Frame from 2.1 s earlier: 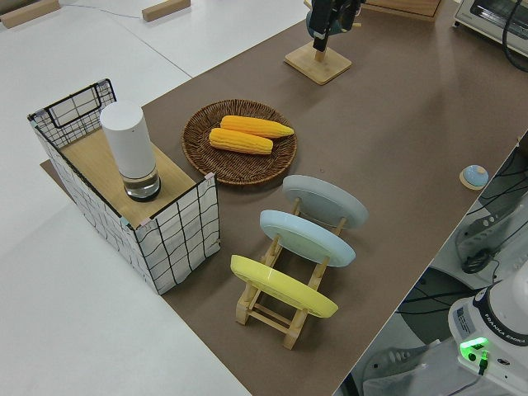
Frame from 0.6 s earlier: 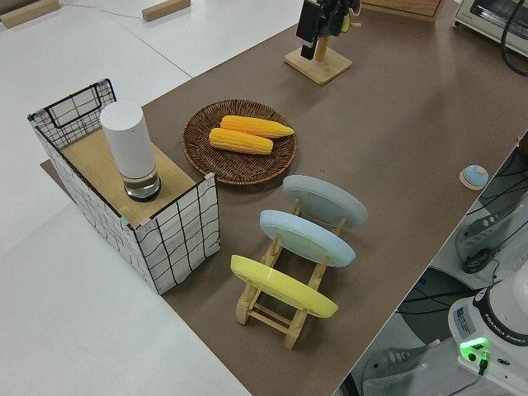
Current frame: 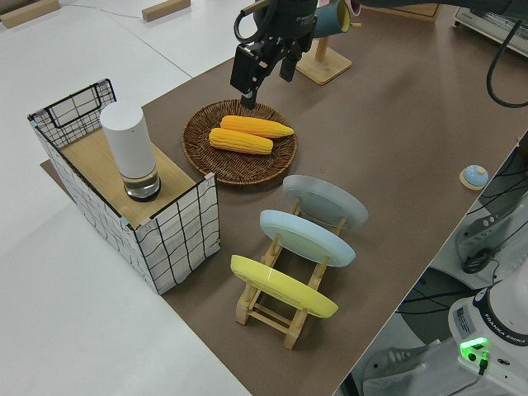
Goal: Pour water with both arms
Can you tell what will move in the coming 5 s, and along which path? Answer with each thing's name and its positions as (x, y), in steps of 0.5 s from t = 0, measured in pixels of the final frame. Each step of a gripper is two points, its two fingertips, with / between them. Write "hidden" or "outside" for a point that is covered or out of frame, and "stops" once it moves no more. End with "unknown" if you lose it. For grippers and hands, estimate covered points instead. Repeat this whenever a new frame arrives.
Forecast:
robot's left gripper: (281, 82)/(244, 107) (244, 141)/(196, 171) (205, 154)/(155, 189) (172, 142)/(125, 177) (162, 134)/(118, 168) (159, 131)/(117, 163) (153, 132)/(111, 163) (148, 137)/(107, 169) (150, 140)/(113, 171) (142, 146)/(116, 168) (142, 146)/(115, 168)
robot's right gripper: outside outside outside outside/(362, 3) outside outside outside outside outside outside outside

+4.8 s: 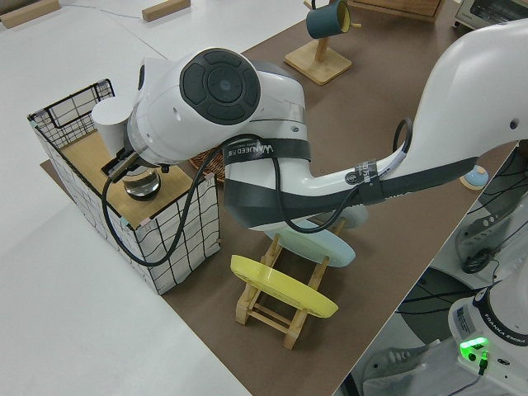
clear water bottle with white sleeve: (128, 152) (127, 134) (126, 115) (168, 95) (218, 75) (267, 57) (309, 68) (350, 78) (360, 83) (372, 87) (384, 90)
pink mug: hidden hidden (398, 2) (398, 26) (399, 54) (399, 81) (385, 104) (371, 127) (365, 127) stops
robot's left gripper: (142, 146)/(116, 168) (135, 140)/(109, 163) (141, 103)/(116, 128) (180, 54)/(158, 77) (228, 44)/(210, 65) (279, 58)/(263, 76) (324, 72)/(310, 89) (355, 80)/(342, 96) (366, 84)/(352, 101) (367, 86)/(354, 103) (383, 88)/(369, 103)
robot's right gripper: outside outside outside (424, 18)/(423, 18) (423, 44)/(422, 45) (412, 70)/(411, 70) (397, 95)/(396, 96) (387, 119)/(386, 119) (388, 118)/(381, 120) (399, 98)/(377, 102) (423, 43)/(400, 43)

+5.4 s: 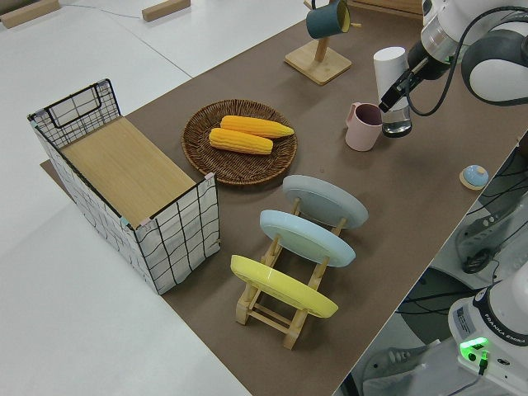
clear water bottle with white sleeve: (394, 93) (401, 100) (408, 107) (410, 112) (411, 117) (410, 119) (406, 120) (403, 120) (405, 121) stops
robot's left gripper: (397, 95)/(383, 109) (409, 100)/(395, 112) (412, 109)/(398, 121) (417, 118)/(403, 130) (416, 123)/(404, 136) (416, 123)/(403, 135) (412, 123)/(401, 135) (409, 122)/(397, 133) (413, 130)/(402, 141) (415, 126)/(404, 137) (410, 127)/(399, 137)

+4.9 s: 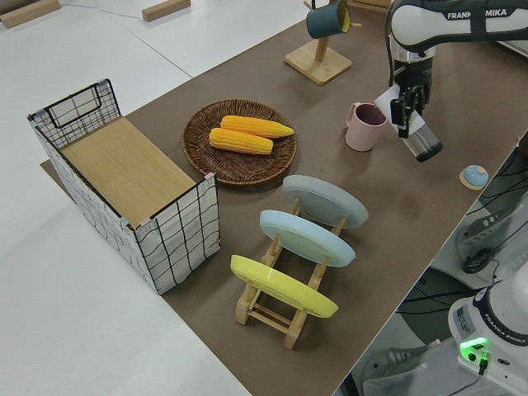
clear water bottle with white sleeve: (408, 123) (408, 121) (407, 120) (407, 118) (408, 119) (409, 119) (409, 121) (405, 125) (393, 121) (370, 105) (346, 88)
robot's left gripper: (411, 127)/(399, 137) (411, 125)/(400, 136) (413, 124)/(401, 134) (414, 120)/(403, 130) (417, 115)/(406, 126) (415, 122)/(405, 133) (411, 124)/(401, 136) (410, 127)/(401, 140) (398, 129)/(391, 144) (376, 124)/(371, 141) (350, 92)/(344, 111)

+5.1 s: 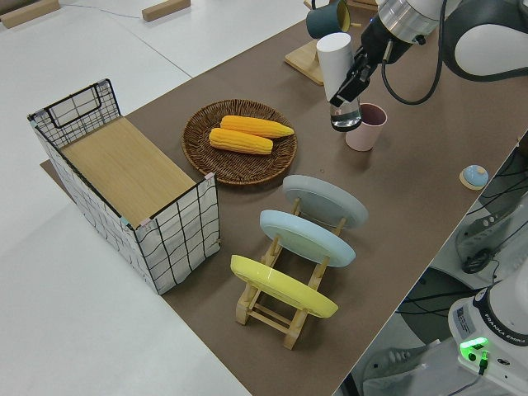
clear water bottle with white sleeve: (340, 84) (311, 67) (280, 56) (244, 57) (205, 59) (181, 79) (156, 98) (137, 116) (130, 127) (128, 134) (128, 140)
robot's left gripper: (343, 84)/(336, 103) (313, 65)/(302, 84) (280, 55)/(266, 75) (253, 61)/(234, 82) (215, 62)/(193, 84) (196, 63)/(173, 85) (169, 97)/(143, 120) (150, 113)/(123, 136) (140, 123)/(114, 145) (141, 133)/(115, 155) (141, 139)/(115, 160)

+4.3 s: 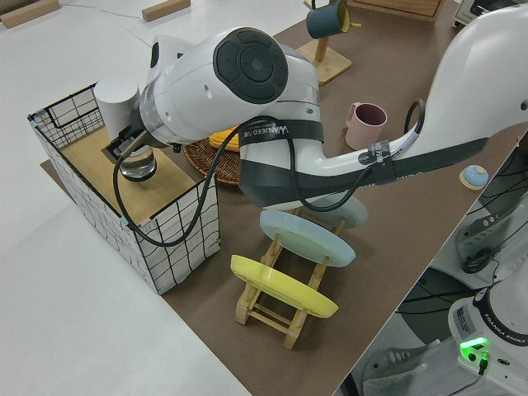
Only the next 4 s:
clear water bottle with white sleeve: (128, 131) (128, 137) (128, 144) stops
robot's left gripper: (140, 127)/(114, 149) (141, 137)/(116, 159) (140, 140)/(115, 161) (144, 134)/(105, 165) (152, 136)/(114, 169) (173, 132)/(132, 167) (210, 111)/(172, 145) (269, 64)/(239, 92) (316, 38)/(291, 59)

